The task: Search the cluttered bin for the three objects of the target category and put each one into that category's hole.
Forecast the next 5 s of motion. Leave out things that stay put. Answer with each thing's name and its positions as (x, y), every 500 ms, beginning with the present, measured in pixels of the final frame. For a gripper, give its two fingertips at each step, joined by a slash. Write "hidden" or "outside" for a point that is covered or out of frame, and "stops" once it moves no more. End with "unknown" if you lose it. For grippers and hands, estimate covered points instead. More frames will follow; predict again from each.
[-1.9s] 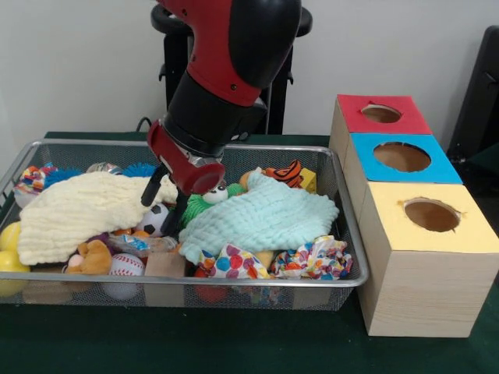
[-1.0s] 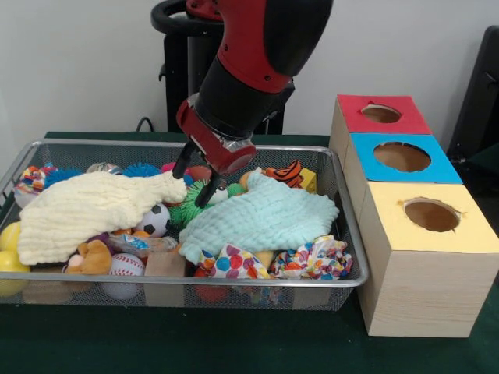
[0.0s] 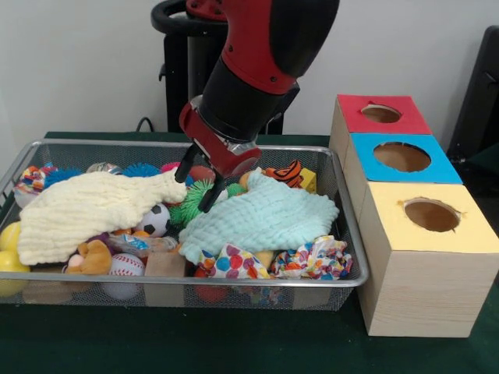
gripper: (195, 200)/(177, 178) (191, 210)/(175, 189) (182, 241)/(169, 220) (177, 254)/(165, 233) (177, 254)/(165, 233) (177, 254)/(164, 234) (177, 254)/(164, 234) (179, 249)/(165, 228) (184, 240)/(170, 219) (171, 245)/(157, 223) (154, 259)/(141, 236)

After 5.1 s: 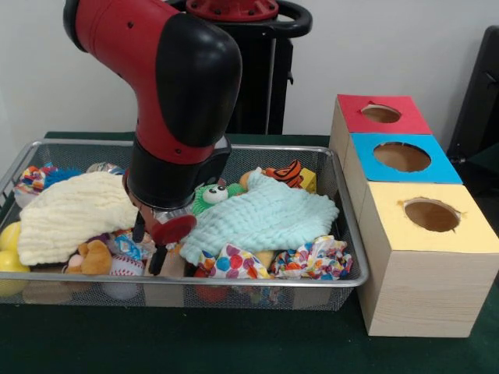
crushed clear plastic bottle: (140, 245) (138, 249) (138, 249) (136, 246) (137, 242) (138, 238) (140, 235) (140, 235) (140, 234) (141, 235) (146, 240)
gripper: (151, 261)/(138, 238) (145, 268)/(132, 245) (145, 268)/(132, 244) (139, 264)/(127, 239) (132, 257)/(120, 232) (136, 250)/(123, 225) (128, 234)/(126, 231) (127, 234)/(125, 230) (131, 233)/(129, 230) (134, 229)/(133, 226) (140, 245)/(138, 242)

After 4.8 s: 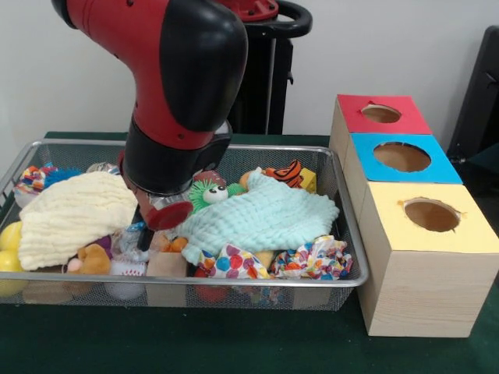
crushed clear plastic bottle: (140, 239) (160, 240) (184, 229) (201, 218) (202, 214) (213, 199) (230, 196) (247, 199) (271, 197) (299, 182) (313, 172)
gripper: (136, 236)/(134, 233) (151, 250)/(149, 247) (169, 229)/(167, 227) (196, 212)/(194, 210) (189, 220)/(187, 218) (202, 199)/(199, 197) (226, 191)/(222, 190) (238, 202)/(235, 201) (262, 199)/(258, 199) (295, 179)/(291, 179) (308, 168)/(303, 167)

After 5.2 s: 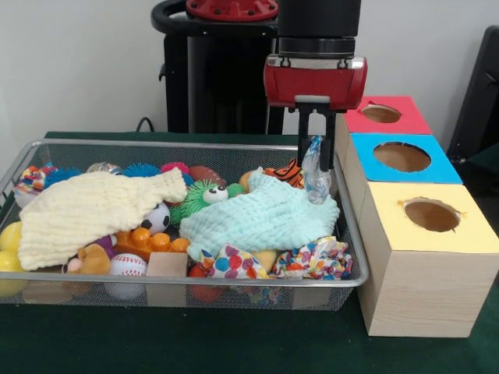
crushed clear plastic bottle: (317, 171) (342, 168) (363, 165) (376, 164) (380, 162) (397, 161) (410, 158) (411, 158) (410, 157) (401, 146) (393, 134)
gripper: (313, 167)/(309, 167) (337, 168)/(332, 168) (361, 163)/(357, 163) (373, 161)/(368, 161) (377, 159)/(373, 159) (395, 158)/(390, 158) (408, 156)/(404, 156) (410, 155)/(406, 156) (410, 155)/(406, 156) (404, 146)/(400, 147) (393, 132)/(389, 132)

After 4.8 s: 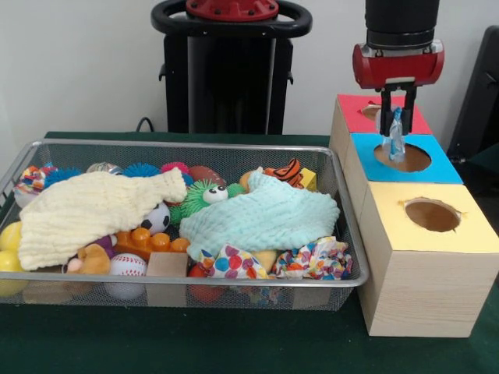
crushed clear plastic bottle: (394, 136) (390, 132) (389, 129) (393, 130) (397, 129) (401, 131) (406, 134) (409, 140) (408, 143) (396, 144) (390, 144)
gripper: (395, 133)/(391, 133) (390, 130)/(386, 131) (390, 128)/(386, 128) (393, 128)/(389, 129) (397, 128)/(394, 128) (402, 128)/(398, 128) (408, 131)/(405, 132) (412, 139)/(409, 139) (410, 141)/(407, 141) (396, 142)/(393, 143) (391, 143)/(387, 143)

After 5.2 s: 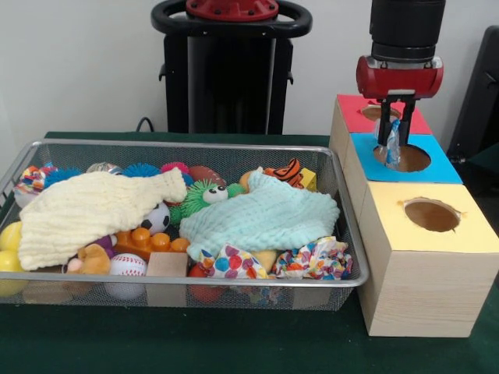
crushed clear plastic bottle: (390, 144) (390, 144) (398, 161) hidden hidden hidden hidden hidden hidden hidden hidden
gripper: (391, 143)/(387, 143) (391, 143)/(387, 143) (394, 144)/(366, 144) (386, 147)/(358, 147) (375, 148)/(347, 147) (360, 145)/(330, 143) (342, 147)/(312, 144) (310, 154)/(281, 150) (273, 161)/(247, 155) (269, 162)/(244, 155) (271, 158)/(247, 150)

